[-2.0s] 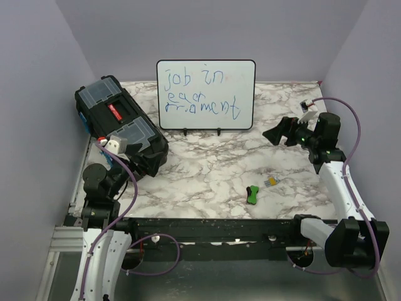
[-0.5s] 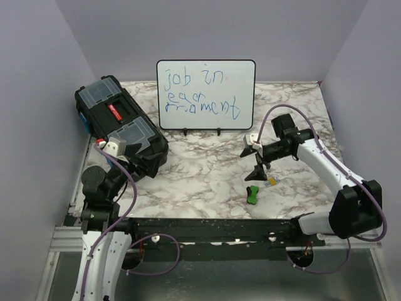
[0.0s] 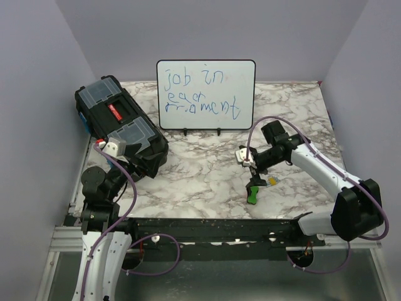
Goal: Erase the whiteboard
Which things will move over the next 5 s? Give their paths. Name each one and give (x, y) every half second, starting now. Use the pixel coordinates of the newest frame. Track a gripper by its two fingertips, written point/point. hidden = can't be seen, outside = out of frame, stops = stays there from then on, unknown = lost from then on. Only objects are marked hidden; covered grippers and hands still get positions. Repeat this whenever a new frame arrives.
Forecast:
green eraser: (252, 194) (252, 194) (252, 194) (252, 194) (252, 194) (250, 193) (244, 185) (241, 176) (240, 176) (239, 174) (236, 167)
robot's left gripper: (143, 144)/(163, 152) (143, 144)/(163, 152) (144, 144)/(163, 153) (144, 144)/(164, 153) (144, 144)/(164, 153) (145, 144)/(164, 153) (145, 144)/(164, 153) (145, 144)/(164, 153) (145, 144)/(164, 153) (146, 144)/(165, 153) (151, 124)/(168, 130)
robot's right gripper: (245, 186)/(238, 164) (246, 189)/(236, 168) (251, 195)/(241, 181) (260, 203)/(249, 191) (257, 201)/(247, 190) (253, 197)/(250, 193) (246, 186)/(246, 182) (244, 182)/(247, 175) (243, 180)/(245, 176) (243, 180)/(244, 177) (239, 164)/(240, 162)

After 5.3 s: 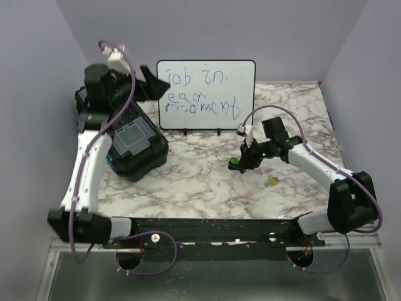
whiteboard: (206, 95) (206, 95) (206, 95) (206, 95) (207, 96) (210, 97) (215, 99) (220, 100) stops
green eraser: (234, 164) (236, 161) (239, 158) (241, 156) (241, 155) (242, 154) stops
robot's left gripper: (149, 84)/(167, 84) (153, 69)/(169, 65) (152, 73)/(167, 66) (157, 79)/(171, 72) (163, 94)/(173, 89) (173, 103)/(182, 100) (191, 118)/(198, 117) (197, 126)/(206, 126) (199, 131)/(207, 129) (195, 127)/(201, 125) (198, 124)/(203, 122)
robot's right gripper: (237, 166)/(238, 164) (240, 162)/(242, 159) (242, 160)/(244, 158) (243, 159)/(245, 157) (244, 158)/(245, 156) (244, 158)/(246, 155) (246, 157)/(247, 154) stops

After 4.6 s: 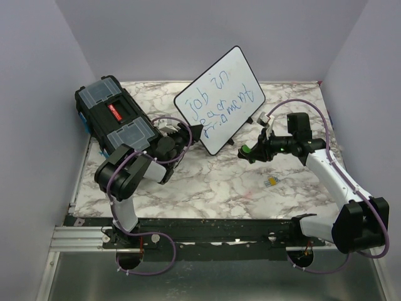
whiteboard: (220, 100) (220, 100) (220, 100) (220, 100) (219, 100) (224, 99) (232, 106) (240, 113) (247, 123) (243, 133) (243, 134)
green eraser: (244, 152) (245, 152) (245, 152) (245, 152) (246, 152) (249, 150) (251, 147) (253, 144) (255, 142) (234, 141) (225, 125)
robot's left gripper: (195, 126)/(201, 125) (200, 126)/(205, 124) (203, 127)/(208, 125) (205, 128)/(209, 126) (211, 124)/(211, 124) (212, 118)/(212, 118) (219, 107)/(219, 107) (227, 91)/(227, 91) (229, 139)/(229, 139) (225, 151)/(225, 151) (223, 152)/(223, 152)
robot's right gripper: (247, 155)/(248, 153) (247, 156)/(249, 153) (247, 156)/(249, 154) (247, 156)/(249, 154) (248, 156)/(249, 154) (250, 155)/(251, 153) (251, 148)/(252, 146) (255, 146)/(256, 143) (258, 147)/(259, 144) (236, 145)/(237, 141) (225, 130)/(226, 126)

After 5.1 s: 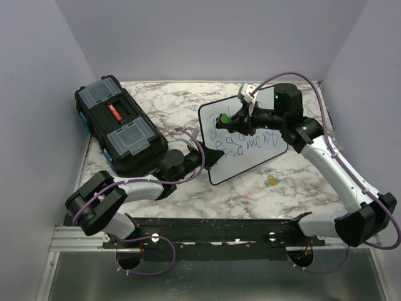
whiteboard: (243, 134) (246, 131) (249, 127) (247, 128) (246, 128) (247, 129) (247, 129) stops
green eraser: (224, 122) (227, 120) (231, 119) (228, 119) (221, 115) (222, 109) (218, 112) (217, 124) (217, 135) (218, 139) (219, 133)
robot's left gripper: (223, 151)/(223, 151) (226, 135)/(226, 135) (225, 141)/(225, 141) (224, 145)/(224, 145) stops
robot's right gripper: (226, 125)/(228, 121) (234, 126)/(236, 122) (234, 122)/(235, 119) (231, 124)/(233, 121) (221, 119)/(223, 116) (223, 114)/(225, 111) (221, 114)/(223, 111) (220, 128)/(222, 124) (220, 139)/(222, 135) (221, 137)/(222, 134) (222, 135)/(224, 132)

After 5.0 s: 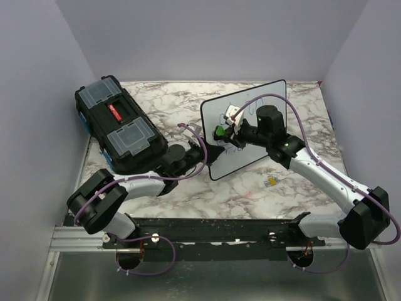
green eraser: (219, 133) (220, 137) (219, 130) (217, 134) (216, 138) (215, 139) (218, 140) (219, 143) (218, 148) (215, 149) (218, 142)
robot's right gripper: (222, 135)/(224, 131) (223, 138)/(225, 135) (221, 133)/(222, 129) (220, 136)/(221, 132) (222, 141)/(223, 137) (217, 135)/(218, 132) (229, 139)/(230, 135) (227, 144)/(228, 140) (231, 142)/(232, 138) (221, 141)/(222, 137) (227, 136)/(228, 133)

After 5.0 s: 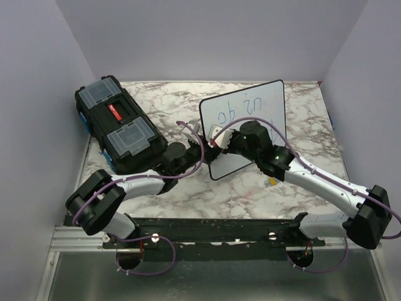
green eraser: (218, 142) (221, 126) (221, 135) (220, 129) (219, 121) (220, 113) (219, 125) (220, 135) (225, 116) (223, 132) (223, 119)
robot's right gripper: (227, 136)/(228, 132) (223, 128)/(224, 125) (225, 136)/(226, 133) (222, 120)/(224, 117) (224, 123)/(226, 120) (218, 119)/(220, 116) (225, 117)/(227, 115) (222, 138)/(223, 135) (227, 119)/(228, 116) (225, 136)/(226, 133) (229, 113)/(231, 111)

